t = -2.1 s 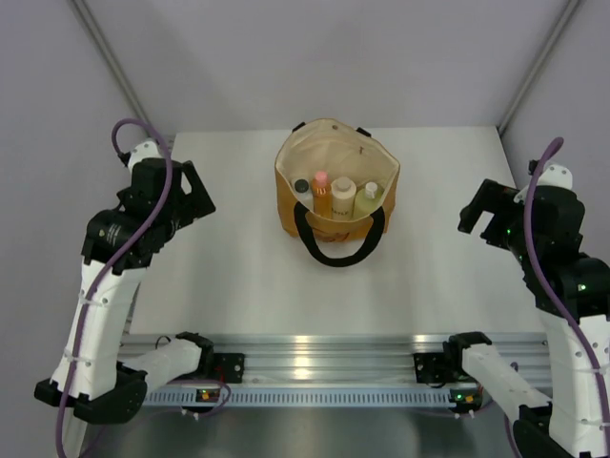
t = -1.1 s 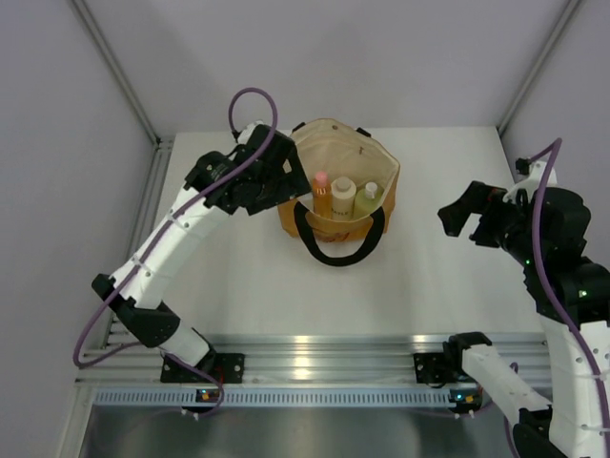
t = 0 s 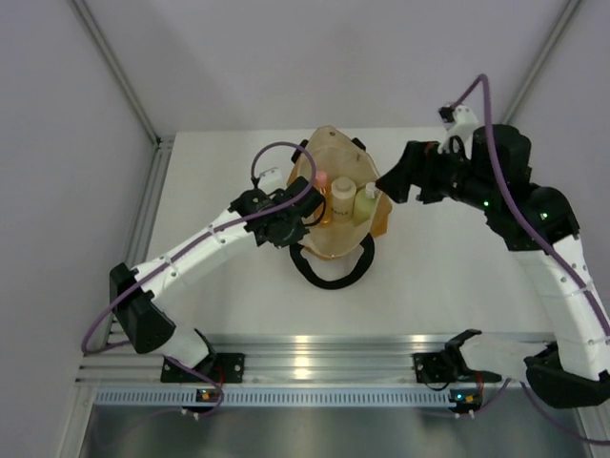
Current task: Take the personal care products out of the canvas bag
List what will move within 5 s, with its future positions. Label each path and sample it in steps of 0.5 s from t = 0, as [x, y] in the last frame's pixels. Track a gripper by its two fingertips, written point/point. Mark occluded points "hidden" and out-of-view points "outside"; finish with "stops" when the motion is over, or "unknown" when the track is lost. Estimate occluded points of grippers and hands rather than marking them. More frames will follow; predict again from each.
white bottle with dark cap: hidden hidden hidden hidden hidden hidden hidden hidden [312, 188] [336, 178] [394, 171]
robot's left gripper: [292, 236]/[292, 236] [285, 232]/[285, 232] [284, 235]/[284, 235] [281, 232]/[282, 232] [281, 229]/[281, 229] [281, 228]/[282, 228] [281, 228]/[281, 228] [280, 229]/[280, 229] stops
robot's right gripper: [378, 182]/[408, 178] [313, 188]/[343, 182] [295, 190]/[317, 185] [288, 189]/[306, 184] [291, 189]/[308, 185] [287, 193]/[306, 189] [291, 193]/[305, 190] [293, 190]/[309, 187] [301, 168]/[318, 165] [330, 156]/[348, 153] [400, 140]/[420, 139]

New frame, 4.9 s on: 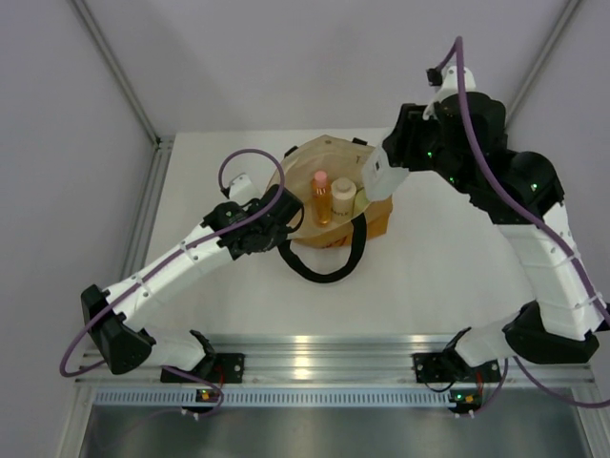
white bottle with dark cap: [384, 170] [463, 180] [435, 231] [427, 235] stops
robot's right gripper: [388, 141]/[408, 140] [467, 154]/[489, 158] [434, 215]/[451, 216] [425, 218]/[441, 220] [422, 187]/[453, 190] [359, 172]/[383, 167] [323, 173]/[345, 167] [312, 178]/[331, 172] [311, 185]/[323, 181] stops

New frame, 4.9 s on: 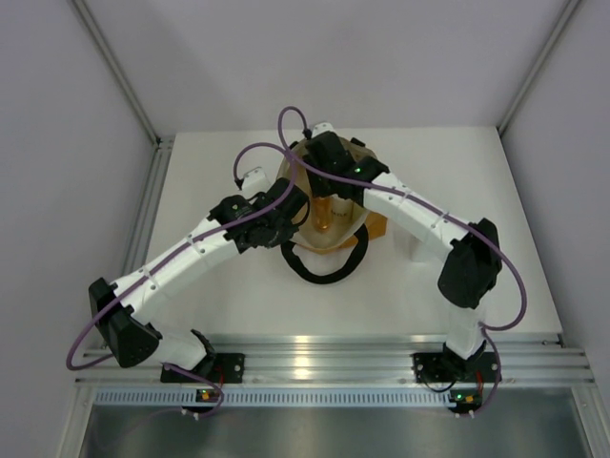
orange bottle with pink cap: [321, 203] [330, 186] [364, 178] [419, 171] [473, 197] [465, 217] [455, 228] stops
robot's right gripper: [315, 187]/[324, 184] [326, 164]/[336, 160] [368, 141]/[380, 136] [424, 132]/[437, 130] [486, 158]/[500, 160] [474, 195]/[485, 197] [462, 208]/[472, 209] [458, 189]/[488, 193] [380, 162]/[401, 159] [313, 181]/[334, 177] [329, 179]/[349, 178]

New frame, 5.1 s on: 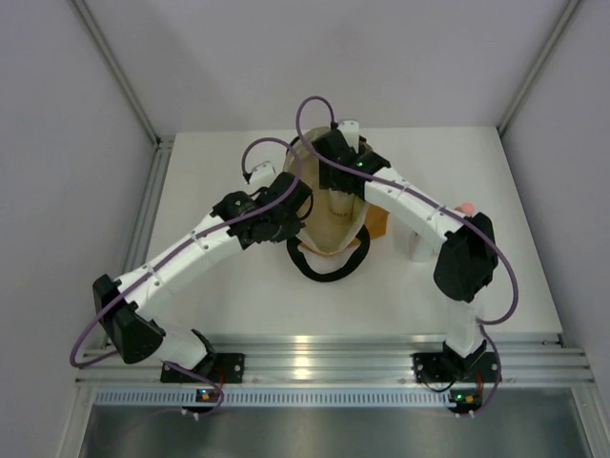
cream bottle with lettering: [342, 199] [342, 199] [341, 199] [339, 198] [333, 195] [335, 185] [363, 188] [422, 207] [421, 237] [400, 252] [396, 257]
robot's right gripper: [331, 180]/[351, 180] [333, 182]/[352, 183] [337, 186]/[349, 187] [332, 190]/[344, 189] [322, 185]/[335, 183] [325, 158]/[339, 155] [356, 158]/[371, 153] [428, 168]/[446, 166] [420, 227]/[436, 224] [400, 237]/[414, 235] [394, 242]/[407, 241]

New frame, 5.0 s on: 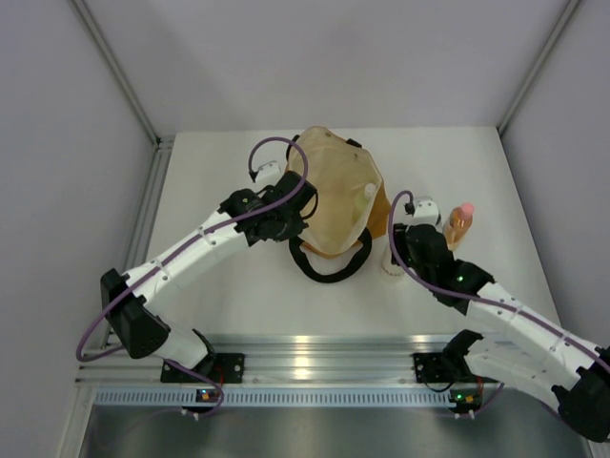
pale green pump bottle: [364, 204] [364, 204] [364, 204] [364, 204] [364, 204] [364, 204] [364, 204] [368, 204] [360, 209] [352, 211] [347, 210]
robot's left gripper: [295, 228]/[295, 228] [295, 228]/[295, 228] [301, 226]/[301, 226] [309, 225]/[309, 225] [314, 224]/[314, 224] [316, 223]/[316, 223] [316, 223]/[316, 223] [315, 223]/[315, 223] [314, 223]/[314, 223] [311, 221]/[312, 221] [308, 218]/[308, 218]
robot's right gripper: [394, 242]/[407, 241] [385, 225]/[408, 224] [355, 173]/[374, 169] [327, 195]/[344, 192] [353, 192]/[371, 190] [363, 195]/[382, 192] [368, 190]/[379, 189] [368, 190]/[378, 189] [359, 197]/[369, 196] [348, 202]/[357, 199] [344, 199]/[353, 196]

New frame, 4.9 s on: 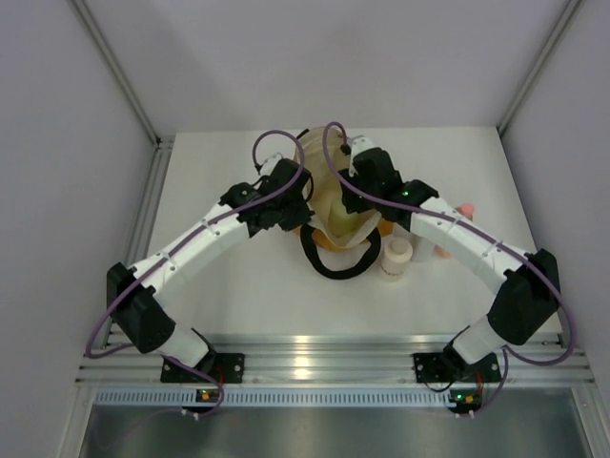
pale green pump bottle: [347, 211] [348, 202] [354, 192] [373, 191] [412, 203] [442, 240] [435, 261] [424, 271] stops
robot's left gripper: [308, 218]/[308, 218] [306, 219]/[308, 218] [290, 224]/[319, 209] [282, 209]/[316, 194] [259, 177]/[296, 166] [244, 173]/[283, 164] [225, 169]/[262, 157] [216, 174]/[253, 161] [208, 177]/[245, 163] [178, 210]/[215, 195] [151, 231]/[190, 213]
robot's right gripper: [345, 200]/[354, 196] [342, 187]/[352, 182] [353, 174]/[363, 170] [374, 166]/[385, 162] [421, 179]/[434, 175] [449, 223]/[461, 221] [439, 244]/[450, 244] [428, 259]/[438, 259] [417, 241]/[452, 245] [453, 202]/[501, 207] [468, 231]/[517, 237]

